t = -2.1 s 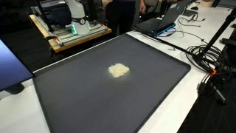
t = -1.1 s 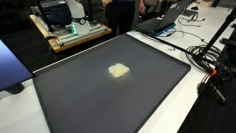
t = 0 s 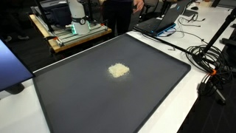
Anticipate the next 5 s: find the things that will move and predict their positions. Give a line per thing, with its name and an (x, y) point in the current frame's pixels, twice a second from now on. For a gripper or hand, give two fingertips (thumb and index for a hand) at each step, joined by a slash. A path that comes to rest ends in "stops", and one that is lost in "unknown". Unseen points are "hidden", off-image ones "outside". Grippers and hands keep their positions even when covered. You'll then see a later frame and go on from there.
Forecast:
thin wooden stick: (134, 9) (127, 7) (116, 5) (113, 5) (112, 5) (116, 13) (120, 20) (122, 28) (124, 31) (132, 42) (136, 49)
human hand: (134, 4)/(133, 11) (126, 5)/(126, 9) (115, 4)/(116, 8) (117, 7)/(117, 11) (121, 11)/(119, 15) (129, 10)/(129, 13) (138, 9)/(140, 10) (131, 6)/(132, 7) (135, 5)/(135, 7) (136, 6)/(137, 8) (137, 6)/(138, 8)
gripper: outside outside outside outside outside outside (121, 12)/(121, 12) (123, 20)/(123, 20) (126, 24)/(126, 23) (136, 36)/(136, 35) (140, 45)/(141, 44)

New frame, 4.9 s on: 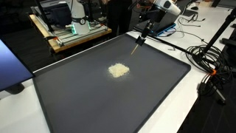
thin wooden stick: (136, 48) (138, 53) (135, 56) (133, 59) (130, 62) (128, 63) (123, 70) (117, 68) (112, 65) (108, 64) (109, 60)
human hand: (137, 6)/(138, 8) (137, 6)/(138, 8) outside outside outside outside (135, 7)/(135, 10) (134, 7)/(134, 10) (133, 8)/(133, 10) stops
gripper: (139, 43)/(140, 42) (142, 48)/(142, 48) (142, 51)/(143, 50) (138, 57)/(139, 56) (130, 59)/(131, 58) (128, 59)/(130, 58) (119, 68)/(121, 66) (111, 65)/(113, 64) (105, 61)/(107, 60) (101, 61)/(103, 60) (105, 57)/(106, 56)

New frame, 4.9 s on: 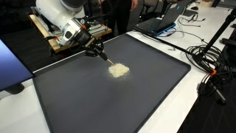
thin wooden stick: (110, 61) (109, 59) (109, 56) (110, 54) (113, 52) (119, 45) (126, 44) (129, 47) (132, 49) (133, 51) (135, 52)
gripper: (104, 58)/(105, 57) (104, 55)/(106, 53) (104, 51)/(105, 50) (108, 48)/(109, 48) (112, 46)/(114, 46) (120, 39)/(121, 39) (129, 39)/(129, 39) (131, 40)/(131, 40) (135, 44)/(135, 44) (137, 45)/(137, 46) (139, 49)/(138, 49)

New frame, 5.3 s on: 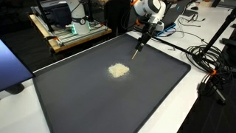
thin wooden stick: (136, 53) (139, 49) (137, 45) (131, 45) (128, 47) (126, 51) (124, 55) (124, 59) (123, 63) stops
gripper: (140, 49)/(139, 49) (143, 44)/(142, 44) (140, 39)/(140, 39) (132, 39)/(133, 39) (131, 39)/(131, 39) (129, 44)/(129, 43) (125, 50)/(125, 49) (124, 55)/(125, 54) (124, 59)/(125, 58) stops

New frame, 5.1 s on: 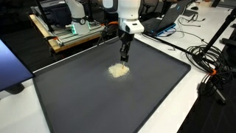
thin wooden stick: (123, 64) (125, 64) (127, 59) (129, 54) (130, 55) (132, 58) (133, 61) (134, 64) (135, 61) (136, 57) (134, 53)
gripper: (124, 60)/(125, 59) (125, 60)/(126, 59) (128, 53)/(129, 52) (131, 48)/(131, 48) (133, 50)/(133, 50) (134, 57)/(134, 56) (138, 58)/(137, 58) (139, 59)/(139, 59) (139, 59)/(139, 59) (141, 52)/(141, 51) (137, 48)/(137, 47)

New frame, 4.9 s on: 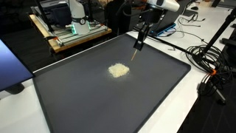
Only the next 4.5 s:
thin wooden stick: (135, 53) (127, 55) (119, 57) (116, 58) (113, 63) (110, 70) (110, 76) (111, 78) (111, 73) (109, 66)
gripper: (138, 48)/(139, 47) (127, 49)/(128, 48) (116, 53)/(117, 52) (112, 55)/(113, 53) (108, 59)/(110, 57) (103, 69)/(104, 67) (105, 75)/(106, 74) (103, 78)/(105, 76) (104, 72)/(105, 70) (102, 65)/(104, 63)

